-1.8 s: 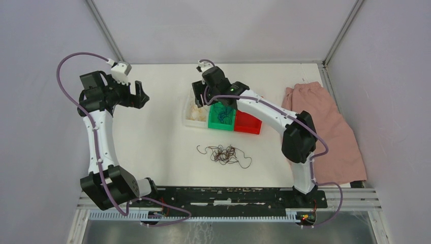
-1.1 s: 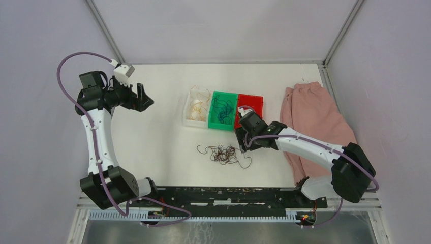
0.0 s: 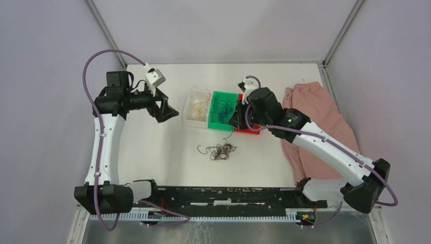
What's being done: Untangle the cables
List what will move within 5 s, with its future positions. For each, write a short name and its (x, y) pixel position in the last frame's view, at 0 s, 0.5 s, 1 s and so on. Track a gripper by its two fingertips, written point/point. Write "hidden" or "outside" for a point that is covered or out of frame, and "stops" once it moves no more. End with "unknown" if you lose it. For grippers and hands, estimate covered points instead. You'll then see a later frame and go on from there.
thin brown cable: (224, 148) (205, 128) (197, 122) (193, 121) (188, 119) (191, 120) (186, 113) (191, 115) (188, 106) (183, 97) (178, 88)
knotted brown cable bundle: (218, 152) (208, 147) (202, 143) (197, 140) (193, 138) (197, 139) (190, 137) (200, 153) (197, 148) (199, 150) (202, 151)
robot's left gripper: (168, 98)/(178, 112) (186, 116)/(190, 136) (193, 113)/(195, 117) (193, 109)/(193, 109) (193, 100)/(193, 100) (194, 94)/(194, 94) (191, 81)/(191, 81) (189, 76)/(189, 76) (188, 66)/(188, 66) (179, 39)/(179, 39) outside
robot's right gripper: (229, 122)/(229, 122) (199, 97)/(199, 97) (186, 86)/(186, 86) (195, 107)/(205, 102) (194, 112)/(198, 102) (181, 117)/(183, 109) (181, 126)/(184, 121) (188, 130)/(190, 126) (183, 126)/(186, 119) (178, 130)/(182, 126) (191, 138)/(195, 134)

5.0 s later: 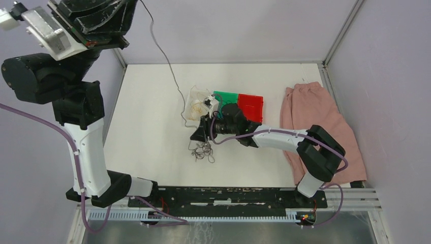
thin brown cable: (178, 88) (168, 79) (169, 72) (173, 67) (175, 65) (176, 71) (177, 77) (176, 77) (177, 75) stops
robot's left gripper: outside outside outside (163, 13)/(163, 13) (170, 20)/(170, 20) (170, 24)/(170, 24) (171, 24)/(171, 24) (170, 23)/(170, 23) (173, 29)/(173, 29) stops
robot's right gripper: (191, 138)/(195, 134) (199, 143)/(204, 139) (200, 129)/(207, 123) (197, 114)/(204, 104) (184, 118)/(190, 106) (187, 110)/(195, 102) (184, 116)/(191, 105) (184, 115)/(186, 111) (187, 114)/(192, 105) (189, 115)/(198, 101) (181, 105)/(186, 99)

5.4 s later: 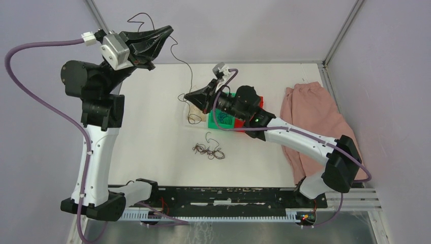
thin brown cable: (184, 69) (218, 80) (247, 92) (266, 102) (259, 104) (252, 109) (249, 114) stops
robot's left gripper: (172, 27)/(172, 27) (213, 74)/(213, 74) (236, 100)/(238, 106) (244, 98)/(247, 111) (224, 89)/(230, 106) (192, 86)/(202, 101) (186, 85)/(197, 101) (181, 85)/(193, 101) (179, 92)/(191, 107) (178, 97)/(189, 113) (178, 103)/(189, 120)
robot's right gripper: (186, 94)/(186, 94) (223, 74)/(223, 74) (257, 83)/(257, 83) (270, 86)/(270, 86) (263, 80)/(263, 80) (252, 90)/(252, 90) (247, 108)/(247, 108) (244, 107)/(254, 107) (224, 119)/(234, 115) (216, 148)/(223, 144) (214, 142)/(214, 142)

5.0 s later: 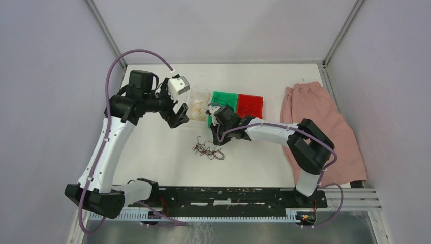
knotted brown cable bundle: (208, 150) (208, 150) (208, 150) (208, 150) (208, 150) (208, 148) (206, 142) (204, 147) (202, 145) (200, 141) (198, 138)
robot's left gripper: (178, 102)/(189, 119) (179, 103)/(189, 121) (179, 102)/(189, 120) (179, 102)/(189, 120) (178, 102)/(187, 121) (178, 102)/(188, 121) (179, 109)/(188, 129) (184, 117)/(190, 137) (187, 128)/(188, 134) (189, 123)/(189, 123) (192, 113)/(192, 113)
robot's right gripper: (215, 143)/(215, 143) (212, 142)/(220, 138) (215, 145)/(218, 143) (211, 139)/(217, 137) (214, 145)/(221, 143) (216, 147)/(216, 146) (206, 129)/(206, 129) (198, 129)/(198, 129) (194, 132)/(194, 132) (192, 134)/(196, 130) (192, 133)/(199, 124)

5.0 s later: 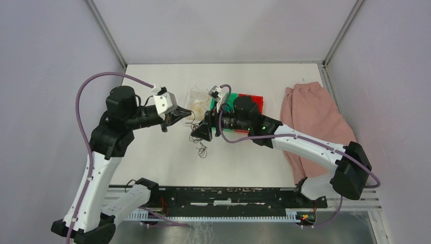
knotted brown cable bundle: (198, 138) (196, 141) (194, 142) (198, 138) (200, 129) (201, 122) (200, 117) (200, 113) (185, 128) (193, 126) (195, 129)
robot's left gripper: (192, 112)/(192, 112) (194, 110)/(194, 110) (194, 94)/(194, 94) (186, 64)/(186, 64) (153, 16)/(153, 16) outside outside outside (157, 26)/(157, 26) (163, 37)/(163, 37) (167, 59)/(168, 59)
robot's right gripper: (192, 133)/(199, 124) (185, 129)/(190, 122) (181, 132)/(183, 129) (191, 149)/(195, 145) (205, 156)/(210, 151) (217, 155)/(218, 154) (234, 153)/(234, 153) (244, 154)/(249, 154) (211, 139)/(221, 130) (176, 118)/(184, 106) (182, 116)/(182, 116)

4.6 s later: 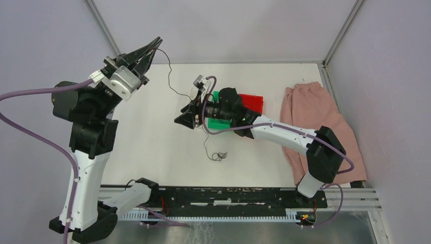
knotted brown cable bundle: (197, 123) (197, 133) (203, 145) (203, 150) (201, 149) (200, 145) (197, 140) (193, 135) (185, 132) (180, 132) (183, 130)
robot's left gripper: (162, 37)/(162, 37) (170, 76)/(173, 78) (181, 125)/(187, 147) (188, 115)/(193, 132) (193, 124)/(193, 124) (188, 116)/(188, 116) (190, 112)/(190, 112) (188, 104)/(188, 104) (175, 77)/(175, 77) (170, 69)/(170, 69) (170, 68)/(170, 68)
robot's right gripper: (175, 119)/(181, 110) (186, 117)/(186, 117) (194, 123)/(194, 123) (192, 128)/(192, 128) (188, 129)/(188, 129) (189, 137)/(192, 130) (183, 126)/(184, 122) (185, 128)/(186, 126) (186, 133)/(187, 130) (184, 137)/(187, 132) (196, 140)/(203, 128)

